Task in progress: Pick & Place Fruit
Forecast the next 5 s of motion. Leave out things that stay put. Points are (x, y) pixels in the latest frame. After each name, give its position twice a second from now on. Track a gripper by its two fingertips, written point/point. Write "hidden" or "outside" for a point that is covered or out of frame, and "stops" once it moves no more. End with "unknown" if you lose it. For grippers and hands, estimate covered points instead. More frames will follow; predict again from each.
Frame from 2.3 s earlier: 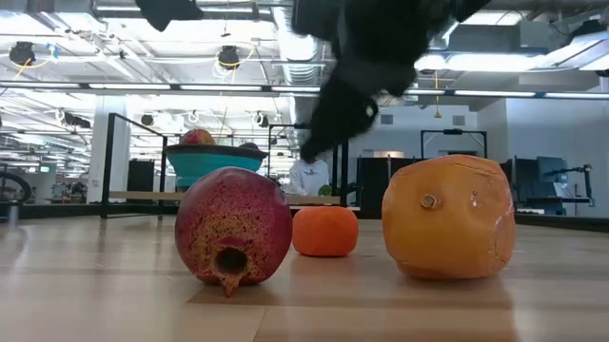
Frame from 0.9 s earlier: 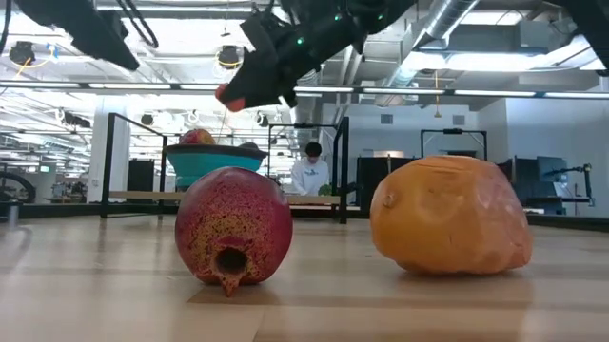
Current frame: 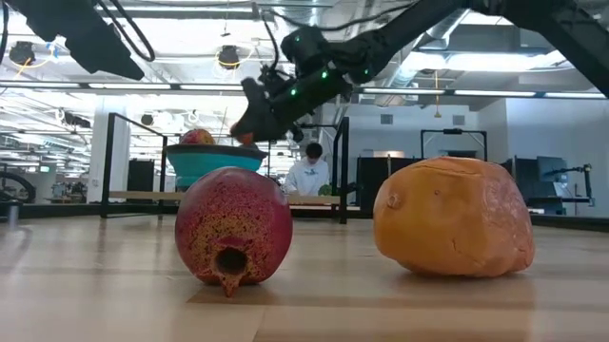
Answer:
small orange tangerine: (244, 132) (246, 153) stops
large orange papaya: (453, 217) (453, 217) (453, 217) (453, 217) (453, 217) (445, 211) (322, 131) (276, 108) (230, 86) (193, 68) (192, 69)
robot's left gripper: (143, 76)/(130, 58) (145, 72)/(132, 54) (147, 68)/(134, 48) (153, 65)/(143, 45) (155, 62)/(145, 42) (154, 72)/(144, 54) (168, 50)/(156, 27) outside outside (215, 48)/(199, 17) (208, 62)/(200, 41)
robot's right gripper: (232, 131)/(243, 138) (231, 133)/(247, 142) (243, 32)/(252, 45) (383, 55)/(365, 76) (555, 197)/(463, 207) (522, 240)/(413, 235) (355, 151)/(336, 163) (191, 66)/(198, 100) (187, 63)/(194, 98) stops

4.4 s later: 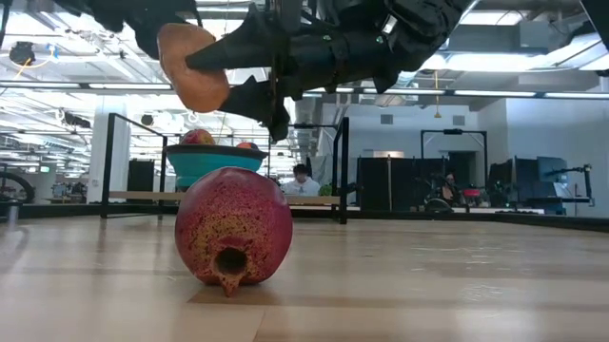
large orange papaya: (193, 67) (192, 68) (191, 69) (211, 37) (226, 94) (226, 120) (231, 141) stops
robot's left gripper: (214, 39)/(194, 7) (208, 63)/(200, 39) (205, 62)/(195, 38) (217, 39)/(216, 15) (227, 89)/(237, 85) (226, 109)/(237, 106) (224, 128)/(237, 128) (229, 132)/(241, 131) (226, 135)/(241, 134) (223, 97)/(238, 91) (218, 1)/outside
robot's right gripper: (186, 64)/(194, 99) (186, 64)/(194, 99) (195, 72)/(201, 118) (215, 149)/(235, 173) (189, 101)/(210, 134) (189, 101)/(210, 134) (188, 99)/(209, 133) (188, 99)/(210, 134) (188, 99)/(210, 134) (188, 99)/(209, 133) (229, 42)/(205, 106)

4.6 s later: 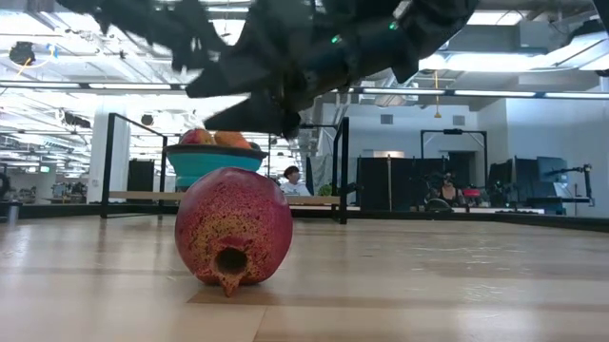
dark red pomegranate: (233, 227) (233, 227) (233, 227) (233, 227) (205, 228) (205, 228) (205, 228) (236, 225) (268, 223) (288, 220) (255, 222)
robot's left gripper: (228, 72)/(238, 61) (212, 8)/outside (182, 80)/(164, 52) (187, 97)/(172, 69) (190, 98)/(176, 70) (191, 95)/(177, 66) (192, 92)/(178, 64) (193, 90)/(179, 61) (195, 86)/(181, 57) (196, 82)/(182, 52) (195, 80)/(180, 49)
robot's right gripper: (185, 93)/(203, 126) (280, 72)/(231, 129) (314, 158)/(235, 144) (308, 118)/(220, 106) (269, 190)/(179, 171) (269, 173)/(180, 165) (264, 162)/(179, 165) (241, 147)/(164, 157) (227, 194)/(150, 191) (209, 258)/(162, 248) (216, 275)/(189, 272)

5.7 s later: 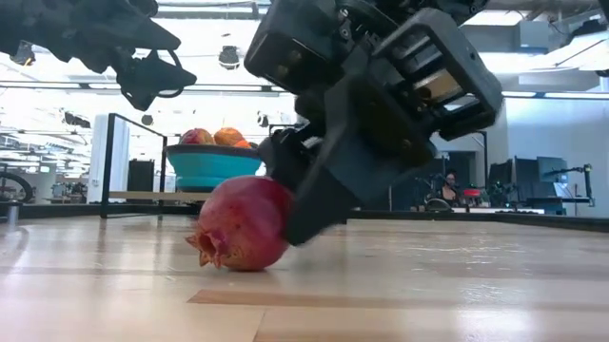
dark red pomegranate: (245, 223) (244, 223) (237, 224) (231, 76) (222, 7) (217, 1) (213, 10) (207, 24) (200, 39) (208, 71) (219, 107)
robot's left gripper: (195, 80)/(180, 47) (195, 79)/(180, 47) (195, 79)/(180, 47) outside outside outside outside outside (214, 39)/(204, 18) (245, 79)/(253, 70) (219, 114)/(232, 110)
robot's right gripper: (288, 242)/(249, 247) (247, 214)/(215, 219) (234, 215)/(210, 225) (209, 11)/(194, 66) outside/(209, 15) outside outside outside/(198, 33) (257, 181)/(266, 220) (207, 87)/(230, 130) (207, 84)/(229, 127)

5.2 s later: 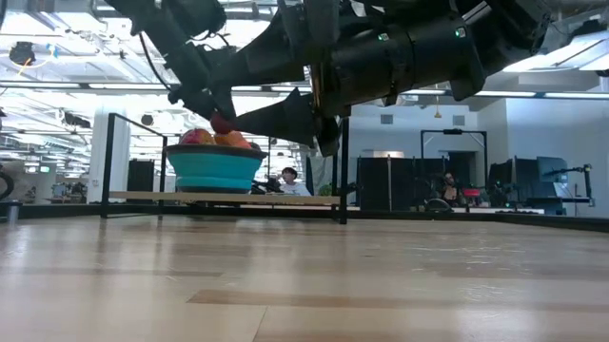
dark red pomegranate: (224, 122) (224, 135) (223, 143) stops
knife: hidden hidden hidden hidden hidden hidden hidden hidden hidden (91, 142) (127, 99)
robot's left gripper: (221, 123)/(234, 121) (220, 132)/(233, 132) (217, 132)/(234, 133) (216, 86)/(231, 79) outside outside outside outside outside (134, 144)/(135, 129) (247, 10)/outside
robot's right gripper: (207, 84)/(229, 127) (207, 84)/(229, 127) (207, 84)/(229, 127) (207, 83)/(229, 126) (206, 79)/(228, 121) (205, 75)/(227, 118) (205, 76)/(227, 118) (205, 76)/(227, 118) (205, 75)/(226, 118) (230, 51)/(251, 116) (183, 44)/(211, 104)

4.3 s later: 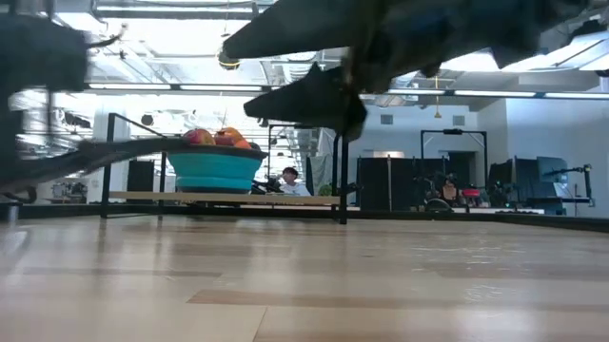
knife: (76, 160) (112, 116) (148, 73) (185, 29) (202, 55) (304, 116) (281, 136) (272, 133) (275, 137) (286, 147) (286, 151)
wooden shelf with black frame: (226, 182) (226, 182) (226, 182) (226, 182) (226, 182) (226, 182) (228, 182) (231, 182) (234, 182) stops
robot's left gripper: (4, 191)/(4, 177) (235, 44)/(234, 21) outside outside outside outside outside outside outside outside outside
robot's right gripper: (223, 58)/(242, 113) (197, 68)/(226, 130) outside/(199, 60) (180, 8)/(195, 43) (187, 35)/(197, 55) (290, 117)/(300, 126) (274, 139)/(283, 145) (259, 142)/(268, 147) (269, 137)/(277, 142) (280, 152)/(289, 156) (279, 146)/(287, 150)

